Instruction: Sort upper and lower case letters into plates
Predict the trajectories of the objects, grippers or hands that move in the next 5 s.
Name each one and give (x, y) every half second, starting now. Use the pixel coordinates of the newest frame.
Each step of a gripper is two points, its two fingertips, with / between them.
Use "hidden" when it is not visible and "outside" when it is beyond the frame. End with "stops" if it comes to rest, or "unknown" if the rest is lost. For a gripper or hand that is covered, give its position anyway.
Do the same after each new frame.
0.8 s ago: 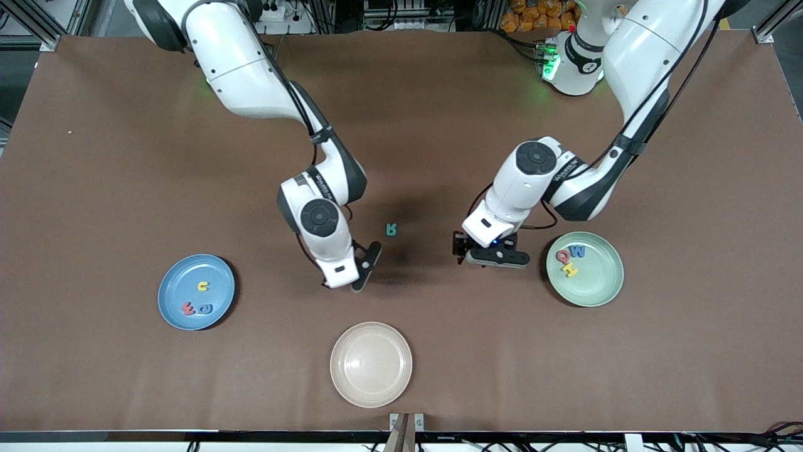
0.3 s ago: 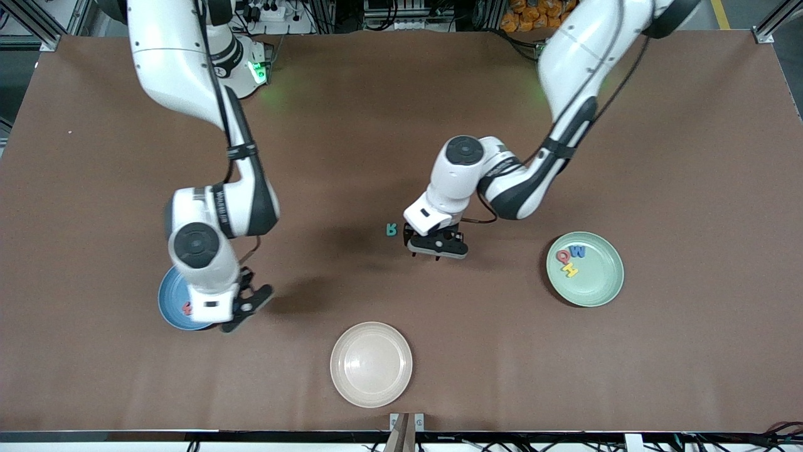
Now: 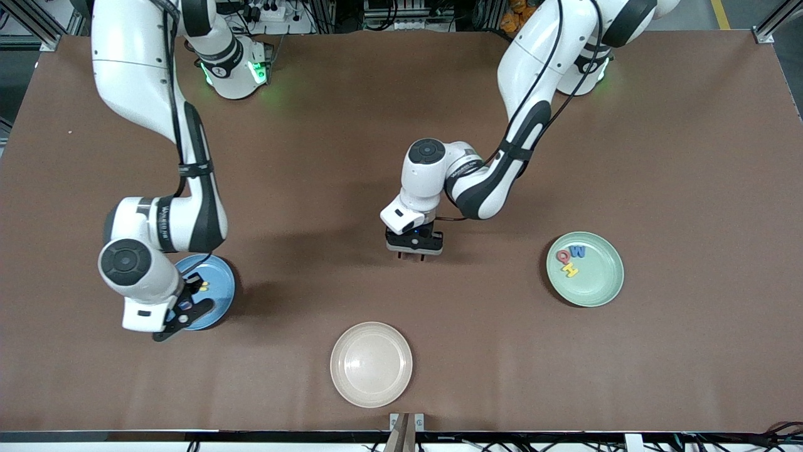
robot's left gripper: (400, 256)/(421, 258) (382, 246)/(403, 247) (378, 235)/(398, 234) (383, 236)/(400, 235) (384, 236)/(399, 235) (382, 228)/(396, 227) (384, 230)/(398, 229) (387, 234)/(401, 233) (388, 234)/(400, 232) (390, 235)/(400, 233) (411, 249)/(421, 247)
robot's right gripper: (178, 306)/(188, 299) (168, 305)/(197, 289) (135, 305)/(172, 290) (120, 278)/(155, 269) (128, 250)/(162, 245) (139, 238)/(177, 232) (91, 238)/(137, 233) (60, 210)/(113, 208) (35, 189)/(89, 185) (34, 181)/(87, 176) (28, 179)/(82, 174)

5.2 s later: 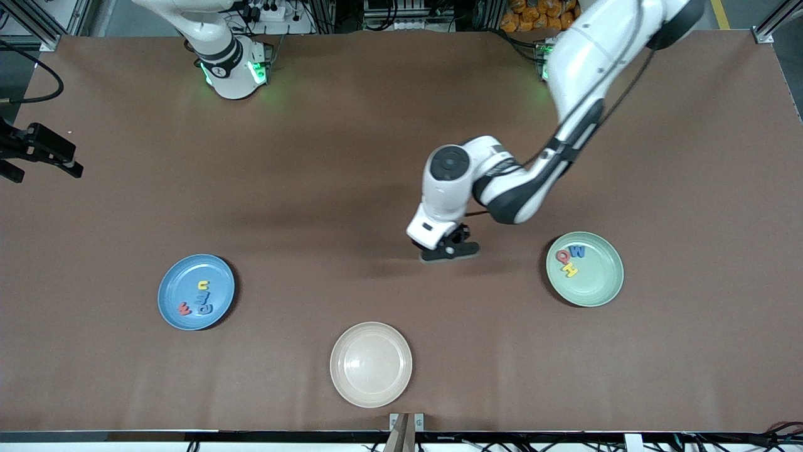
robot's left gripper: (431, 252)/(441, 250) (538, 263)/(549, 263) (598, 260)/(609, 262) (591, 263)/(615, 267) (629, 275)/(671, 278) (678, 275)/(730, 274) (696, 239)/(750, 234) (726, 196)/(783, 189) (730, 167)/(788, 160) (726, 165)/(783, 158) (726, 162)/(783, 154)

